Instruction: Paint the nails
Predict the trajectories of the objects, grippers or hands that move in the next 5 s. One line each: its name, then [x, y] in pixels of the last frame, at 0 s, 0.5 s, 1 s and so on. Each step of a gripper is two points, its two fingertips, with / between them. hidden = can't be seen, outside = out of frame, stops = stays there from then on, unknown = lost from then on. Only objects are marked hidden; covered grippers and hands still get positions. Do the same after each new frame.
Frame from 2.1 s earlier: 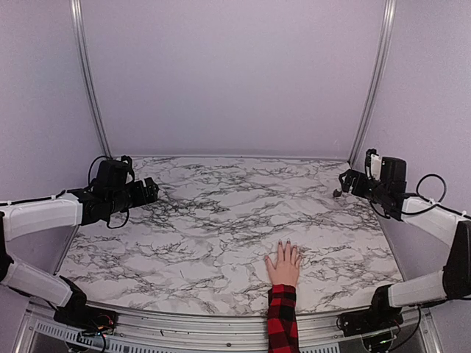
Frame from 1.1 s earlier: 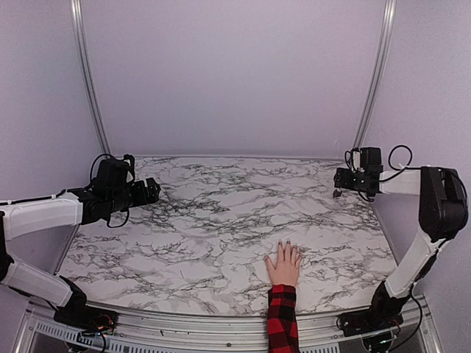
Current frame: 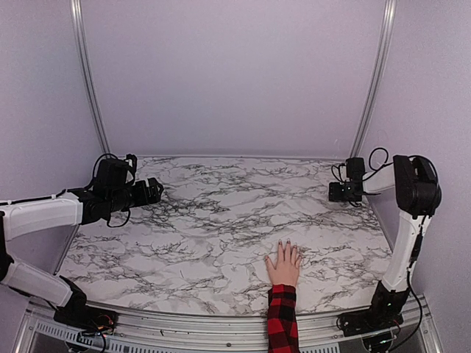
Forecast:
robot's left gripper: [137, 193]/[162, 188] [137, 193]/[162, 188] [136, 193]/[162, 188] [135, 192]/[160, 186] [123, 189]/[147, 181] [123, 196]/[147, 188] [127, 203]/[151, 197] [136, 209]/[161, 206] [159, 201]/[186, 208] [193, 224]/[215, 241] [211, 233]/[224, 245]
robot's right gripper: [330, 195]/[346, 195] [332, 195]/[342, 195] [331, 195]/[339, 195] [286, 182]/[295, 180] [224, 213]/[231, 207] [206, 245]/[213, 237] [210, 261]/[217, 252] [208, 265]/[221, 249] [209, 245]/[228, 221] [264, 232]/[283, 212] [274, 236]/[293, 219]

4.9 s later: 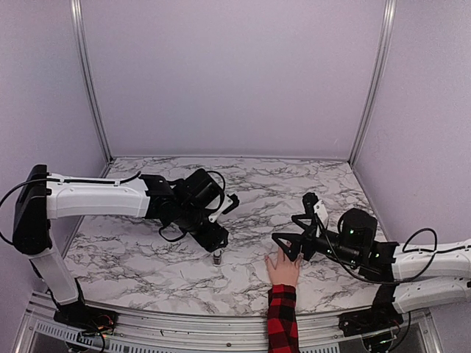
nail polish bottle with white cap: [217, 256] [217, 256] [217, 256] [217, 256] [219, 252] [222, 254] [226, 266] [233, 275] [236, 280] stops
robot's left gripper: [210, 230]/[225, 244] [212, 242]/[222, 251] [214, 244]/[221, 251] [216, 249]/[220, 254] [216, 247]/[218, 250] [219, 249]/[220, 254] [229, 266]/[227, 272] [233, 270]/[231, 276] [235, 271]/[232, 277] [235, 271]/[232, 277] [233, 265]/[228, 281]
robot's right gripper: [273, 235]/[292, 218] [276, 242]/[295, 226] [278, 240]/[296, 225] [278, 240]/[296, 225] [278, 241]/[296, 225] [272, 250]/[283, 228] [256, 289]/[250, 263] [248, 293]/[240, 275] [242, 290]/[235, 276] [239, 292]/[233, 279] [238, 290]/[234, 282]

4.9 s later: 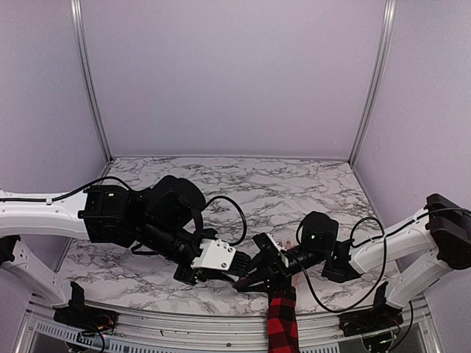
nail polish bottle with white cap: [236, 279] [238, 271] [242, 263] [244, 264] [247, 253] [248, 236] [248, 213] [246, 198] [245, 191] [243, 218] [244, 232]
robot's left gripper: [235, 271]/[232, 279] [222, 242]/[220, 264] [236, 244]/[233, 266] [242, 255]/[239, 267] [243, 250]/[242, 257] [246, 227]/[246, 233] [244, 205]/[245, 209] [240, 188]/[243, 190] [233, 183]/[245, 192] [243, 205]/[242, 219] [241, 220]/[238, 228]
robot's right gripper: [238, 289]/[234, 282] [240, 283]/[236, 275] [242, 274]/[238, 266] [245, 275]/[240, 267] [246, 270]/[241, 262] [247, 248]/[244, 240] [244, 223]/[245, 216] [241, 204]/[245, 199] [241, 202]/[244, 197] [238, 231]/[237, 223] [243, 246]/[239, 238]

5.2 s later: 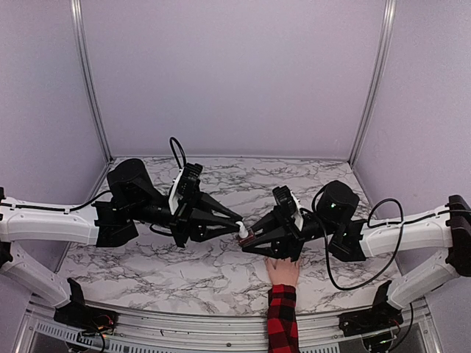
nail polish bottle with white cap: [245, 234] [244, 216] [244, 195] [241, 206] [238, 217] [235, 228] [237, 233] [238, 230] [238, 217] [240, 196] [242, 196]
robot's left gripper: [240, 221]/[238, 227] [241, 202]/[240, 207] [238, 181]/[240, 184] [229, 178]/[236, 181] [226, 178]/[235, 188] [236, 204]/[235, 222] [237, 214]/[232, 235] [236, 223]/[233, 231] [236, 208]/[236, 213] [236, 187]/[238, 190] [235, 186]/[238, 186]
robot's right gripper: [243, 246]/[239, 238] [240, 227]/[239, 219] [239, 204]/[242, 199] [239, 202]/[243, 197] [236, 211]/[239, 205] [234, 238]/[234, 230] [237, 245]/[234, 237] [238, 245]/[234, 237] [235, 230]/[234, 223] [237, 207]/[240, 201] [239, 203]/[244, 199]

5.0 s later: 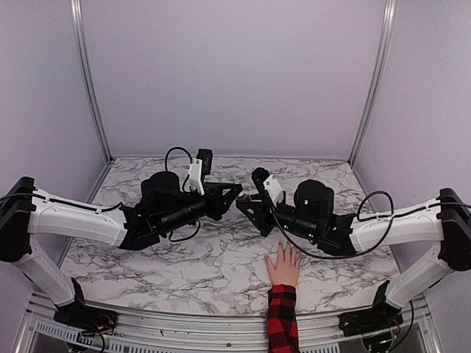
nail polish bottle with white cap: [242, 196] [245, 191] [241, 203] [241, 224] [240, 235] [241, 236] [242, 223] [243, 204] [247, 196] [247, 191] [240, 210]
robot's left gripper: [235, 186]/[238, 186] [226, 179]/[239, 182] [230, 185]/[236, 200] [231, 206]/[226, 228] [239, 220]/[232, 241] [240, 227]/[237, 235] [241, 214]/[240, 220] [241, 190]/[242, 194] [241, 184]/[244, 185] [233, 180]/[243, 187] [232, 195]/[233, 215]
robot's right gripper: [239, 203]/[244, 199] [242, 198]/[246, 193] [238, 208]/[241, 202] [239, 236]/[238, 229] [241, 250]/[237, 243] [242, 251]/[237, 244] [240, 238]/[237, 231] [240, 212]/[242, 205] [244, 203]/[248, 198] [244, 200]/[248, 196] [237, 222]/[237, 214]

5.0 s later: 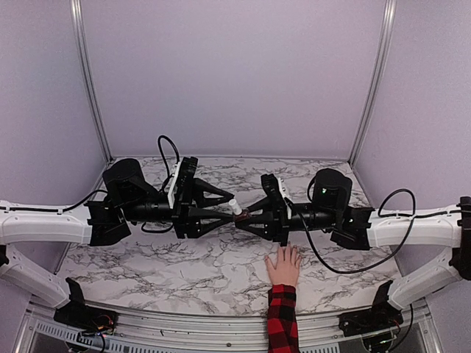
nail polish bottle with white cap: [239, 212] [238, 228] [239, 228] [239, 212] [239, 195] [242, 191] [243, 189] [242, 184] [239, 212] [242, 236] [244, 240]
robot's left gripper: [232, 197]/[232, 218] [235, 216]/[228, 239] [245, 228]/[240, 241] [245, 220]/[243, 227] [241, 185]/[243, 189] [241, 176]/[245, 178] [237, 175]/[241, 176] [218, 163]/[234, 173] [212, 187]/[214, 214] [231, 213]/[224, 238] [243, 229]/[237, 243]
robot's right gripper: [236, 224]/[236, 216] [238, 244]/[234, 236] [239, 249]/[234, 242] [238, 241]/[234, 233] [235, 207]/[237, 200] [239, 196]/[243, 191] [238, 195]/[243, 191] [238, 195]/[242, 190] [237, 223]/[237, 215] [243, 250]/[239, 242] [244, 254]/[239, 246]

